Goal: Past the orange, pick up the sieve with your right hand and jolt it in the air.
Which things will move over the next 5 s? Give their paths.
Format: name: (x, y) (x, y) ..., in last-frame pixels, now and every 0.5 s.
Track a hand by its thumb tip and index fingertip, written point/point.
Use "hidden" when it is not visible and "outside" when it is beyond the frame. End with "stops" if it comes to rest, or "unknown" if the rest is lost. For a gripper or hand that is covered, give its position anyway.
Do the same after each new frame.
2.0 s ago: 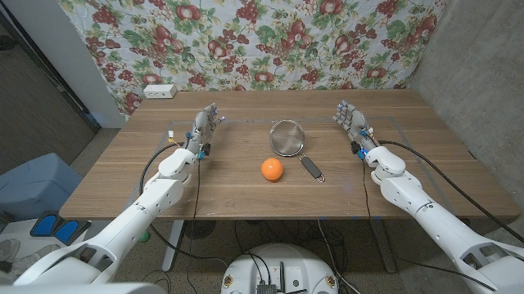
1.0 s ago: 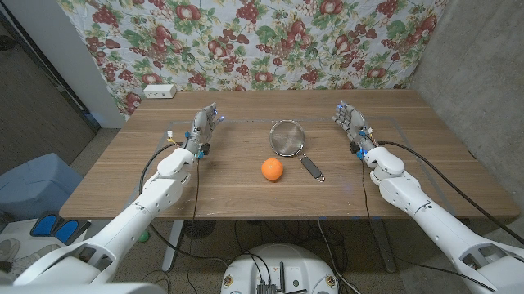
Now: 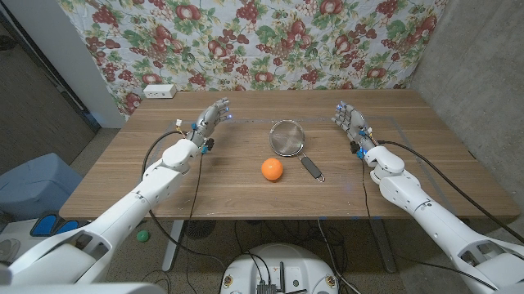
left hand: (225, 99)/(228, 101) (232, 95)/(235, 99) (237, 92)/(242, 98) (242, 92)/(246, 98) (248, 93)/(251, 99) (254, 96)/(258, 102) (263, 103)/(261, 99) (269, 109)/(266, 99) (273, 112)/(270, 101) (277, 114)/(274, 105) (276, 117)/(277, 108)
right hand: (341, 101)/(337, 106) (342, 101)/(338, 105) (343, 100)/(339, 105) (343, 101)/(339, 105) (343, 101)/(338, 106) (344, 102)/(340, 106) (346, 103)/(341, 107) (347, 104)/(342, 108) (348, 105)/(343, 109) stops

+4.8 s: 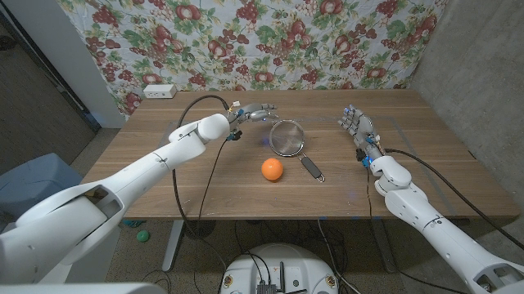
metal mesh sieve with black handle: (293, 146) (293, 146) (293, 146) (293, 146) (293, 146) (291, 147) (290, 148) (290, 145) (289, 137) (288, 132) (288, 128)
left hand: (278, 116)/(277, 107) (274, 118)/(278, 109) (277, 119)/(282, 113) (277, 121)/(282, 115) (278, 123)/(282, 118) (279, 125)/(280, 120) (279, 125)/(279, 120) (277, 124)/(277, 119) (273, 121)/(273, 116) (271, 118)/(271, 113) (270, 114)/(268, 109)

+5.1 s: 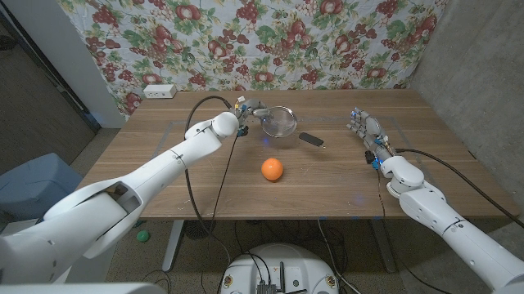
metal mesh sieve with black handle: (287, 127) (287, 123) (287, 120) (287, 116) (288, 115) (289, 112) (290, 111) (292, 110) stops
left hand: (269, 113)/(267, 109) (269, 110)/(266, 106) (269, 106)/(266, 102) (269, 103)/(266, 99) (270, 101)/(266, 97) (271, 99)/(267, 94) (272, 98)/(270, 92) (274, 95)/(271, 90) stops
right hand: (356, 109)/(352, 114) (354, 107)/(350, 113) (350, 107)/(347, 114) (344, 108)/(342, 115) (339, 110)/(338, 116) (333, 111)/(334, 116) (329, 112)/(331, 118) (326, 114)/(328, 120) (322, 117)/(326, 121) (318, 120)/(324, 122) (315, 124)/(321, 124)

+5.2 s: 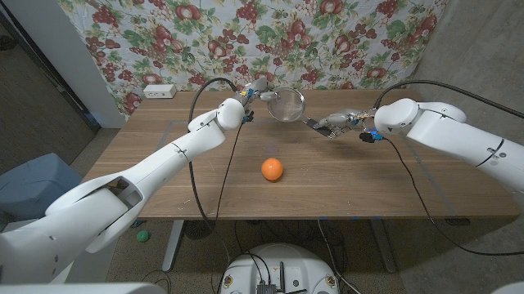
right hand: (314, 126)/(320, 124) (313, 129)/(318, 126) (309, 126)/(309, 121) (311, 124)/(306, 127) (315, 121)/(308, 130) (315, 121)/(309, 131) (314, 122)/(309, 133) (313, 122)/(309, 135) stops

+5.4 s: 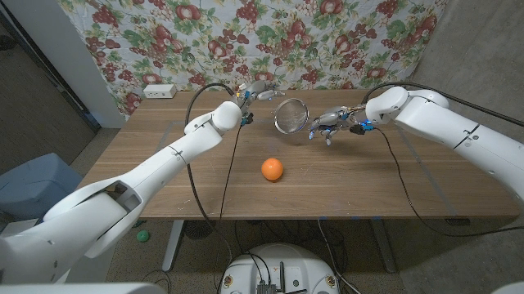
metal mesh sieve with black handle: (300, 119) (300, 119) (303, 116) (306, 114) (309, 107) (312, 94) (315, 88) (313, 94) (309, 104) (306, 113) (306, 113)
left hand: (284, 94)/(278, 85) (278, 86)/(268, 77) (265, 83)/(255, 77) (253, 84)/(244, 79) (246, 96)/(239, 92) (244, 104)/(238, 100) stops
right hand: (318, 122)/(310, 138) (319, 121)/(311, 138) (322, 120)/(313, 135) (325, 118)/(316, 134) (327, 113)/(318, 127) (327, 105)/(319, 117) (328, 100)/(320, 111) (327, 104)/(319, 116) (326, 110)/(318, 124) (325, 116)/(316, 132) (325, 116)/(316, 132)

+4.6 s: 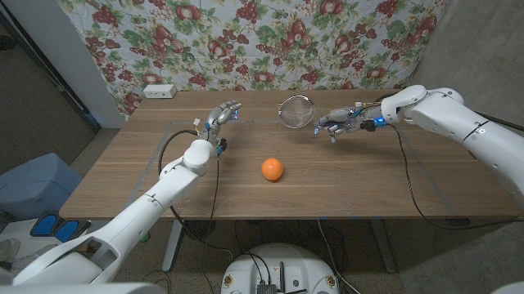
metal mesh sieve with black handle: (305, 115) (306, 112) (307, 103) (310, 93) (311, 94) (309, 102) (309, 111) (309, 113) (309, 108) (312, 93) (314, 89)
right hand: (325, 118)/(316, 133) (325, 116)/(316, 131) (325, 110)/(316, 124) (326, 103)/(318, 116) (327, 104)/(318, 117) (327, 110)/(318, 123) (328, 115)/(318, 130) (329, 116)/(318, 131) (327, 112)/(318, 127) (327, 104)/(318, 116) (328, 100)/(319, 112)

